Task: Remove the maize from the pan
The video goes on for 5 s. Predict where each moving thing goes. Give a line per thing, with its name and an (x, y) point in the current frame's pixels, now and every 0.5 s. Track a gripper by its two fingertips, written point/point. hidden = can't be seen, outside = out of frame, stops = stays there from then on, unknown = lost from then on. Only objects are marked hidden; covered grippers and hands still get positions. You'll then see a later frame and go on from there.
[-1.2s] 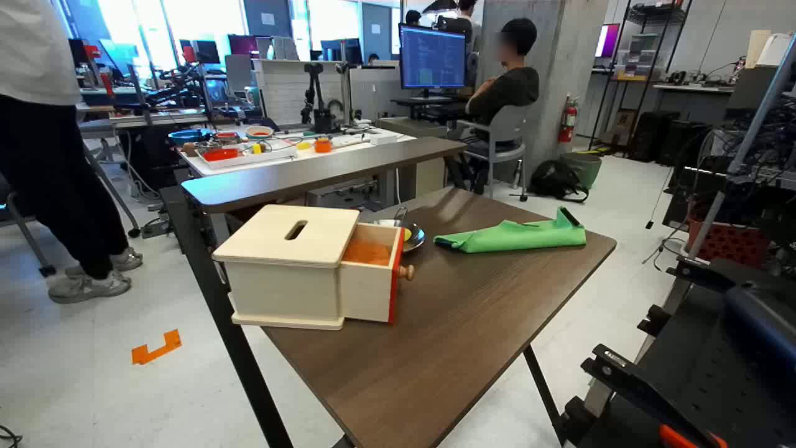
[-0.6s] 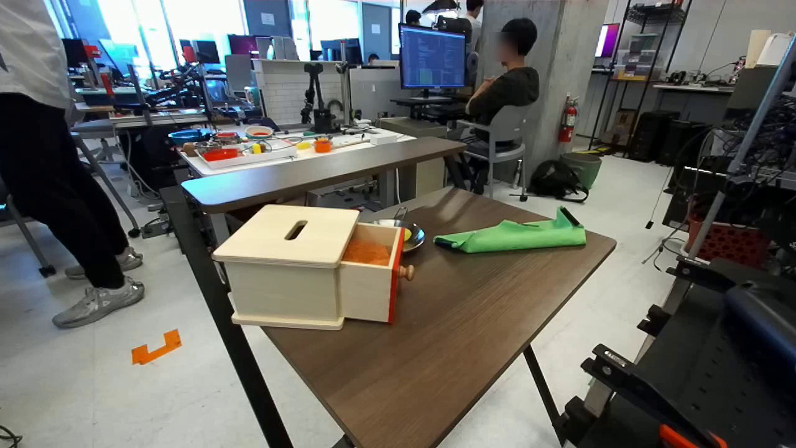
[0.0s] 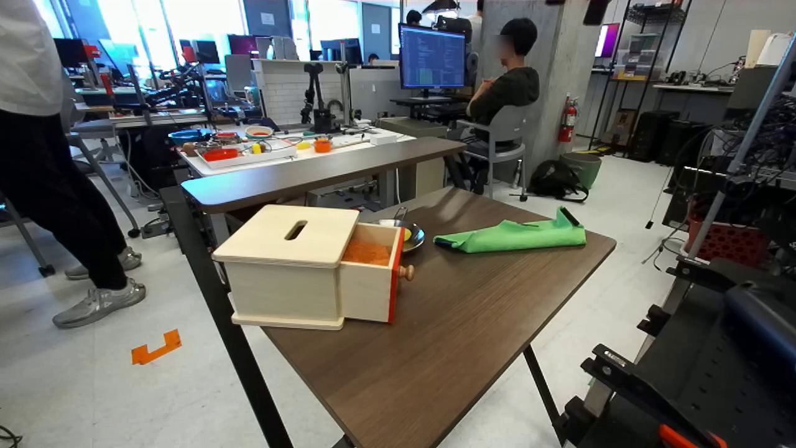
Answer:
yellow toy maize: (389, 233) (389, 233) (389, 233) (389, 233) (389, 233) (389, 233) (389, 233) (390, 231) (392, 227) (394, 224) (427, 216)
gripper: (593, 24)/(558, 7) (498, 95)/(467, 90) (461, 132)/(442, 138) (436, 168)/(426, 183) (417, 193)/(411, 214) (409, 207)/(405, 229) (404, 217)/(401, 238) (399, 228)/(397, 241) (401, 232)/(400, 237) (406, 223)/(405, 228) (413, 193)/(412, 197)

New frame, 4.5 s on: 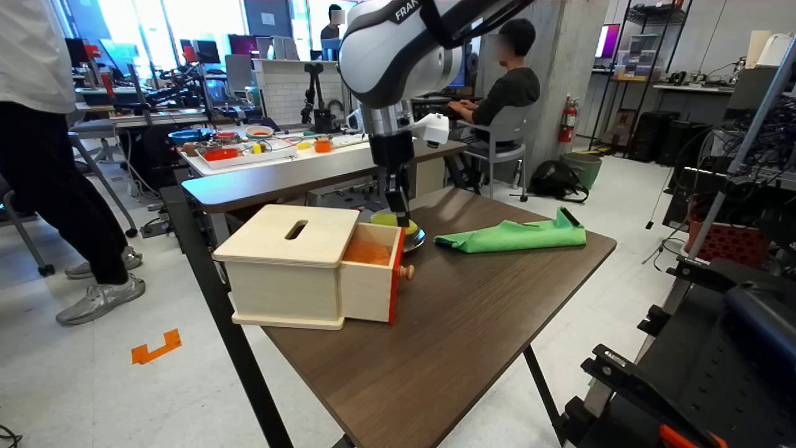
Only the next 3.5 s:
yellow toy maize: (394, 224) (430, 216) (465, 207) (498, 205) (519, 230) (527, 251) (524, 262) (524, 266)
gripper: (406, 221)/(405, 226) (415, 191)/(413, 196) (457, 180)/(456, 183) (520, 202)/(521, 205) (552, 230)/(552, 234) (540, 246)/(539, 251) (537, 252)/(534, 262) (517, 202)/(504, 214)

